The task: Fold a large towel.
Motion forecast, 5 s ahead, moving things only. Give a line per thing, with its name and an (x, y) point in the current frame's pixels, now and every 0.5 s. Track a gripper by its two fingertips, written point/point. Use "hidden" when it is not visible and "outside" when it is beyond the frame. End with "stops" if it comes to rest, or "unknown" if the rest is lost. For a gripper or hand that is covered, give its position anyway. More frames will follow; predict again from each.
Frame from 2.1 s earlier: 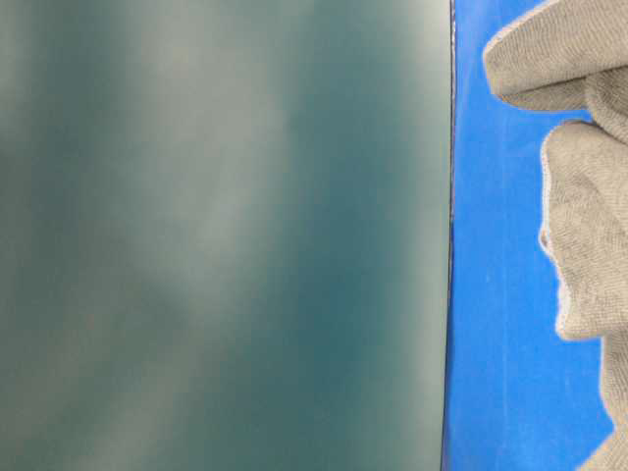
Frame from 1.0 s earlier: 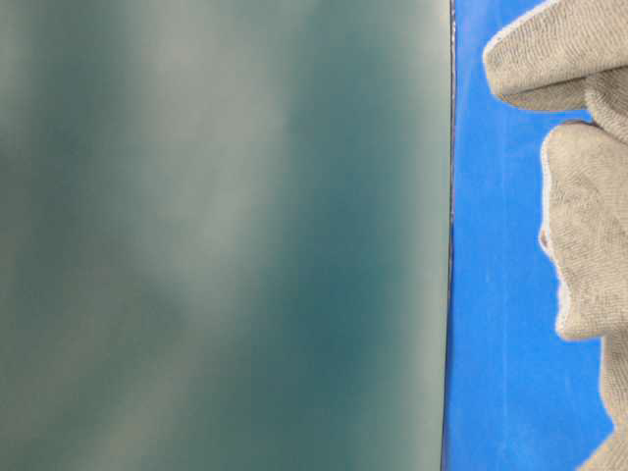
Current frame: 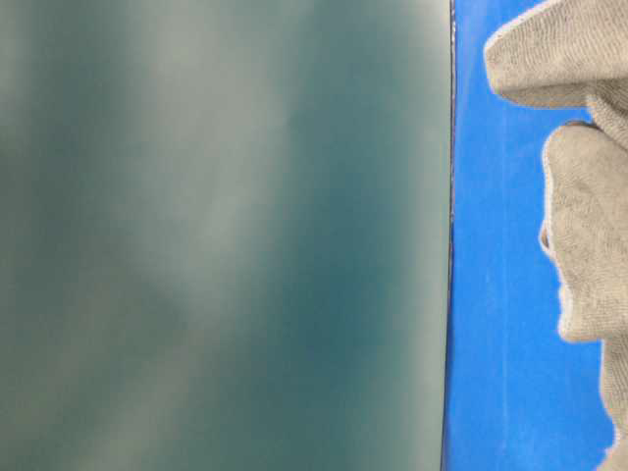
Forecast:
large grey-beige towel: (589, 188) (464, 203) (339, 217) (274, 228) (296, 232) (314, 235) (329, 234) (399, 228) (465, 231) (532, 234) (571, 235)

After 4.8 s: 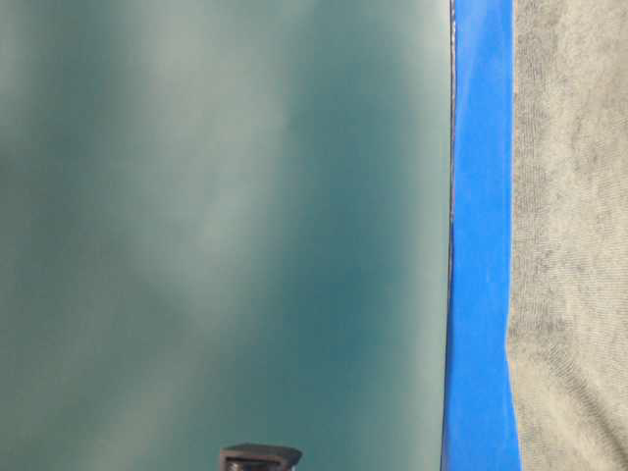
large grey-beige towel: (571, 235) (571, 235) (571, 235) (571, 235) (571, 233) (549, 238) (464, 240) (380, 262) (309, 247) (361, 89) hidden
left gripper: outside outside outside (518, 455)/(510, 464) (553, 469)/(549, 469) outside outside outside outside outside outside
right gripper: outside outside outside outside outside outside outside (194, 40)/(201, 34) (179, 114)/(185, 108) (128, 69)/(134, 64) outside

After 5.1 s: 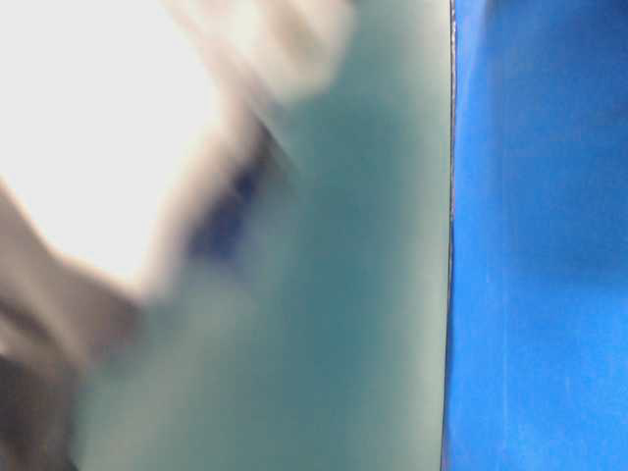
large grey-beige towel: hidden (525, 172) (533, 172) (548, 176) (552, 187) (552, 201) (552, 201) (551, 200) (539, 203) (506, 211) (542, 211)
left gripper: outside outside outside outside outside (365, 336)/(375, 344) (447, 307)/(452, 314) (482, 302)/(485, 309) (446, 310)/(449, 317) (371, 339)/(375, 346) outside
right gripper: outside (330, 215)/(336, 209) (343, 249)/(348, 244) (340, 250)/(347, 244) (349, 153)/(356, 147) (362, 30)/(370, 23) (464, 71)/(469, 63) (489, 84)/(493, 74) (468, 88)/(472, 79) (385, 108)/(390, 99) outside

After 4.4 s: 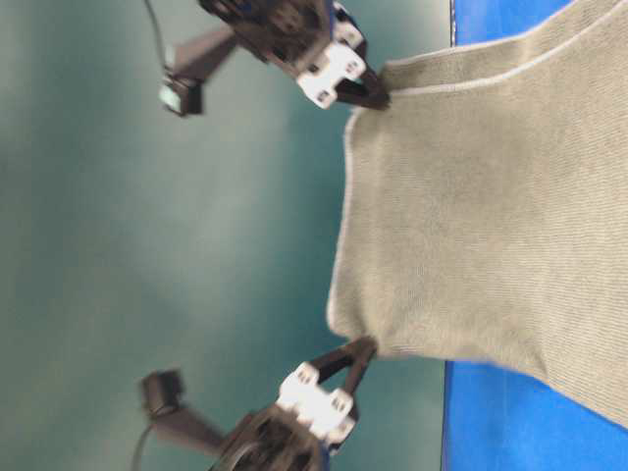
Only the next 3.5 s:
large grey-beige towel: (500, 211) (536, 211) (571, 211) (593, 211) stops

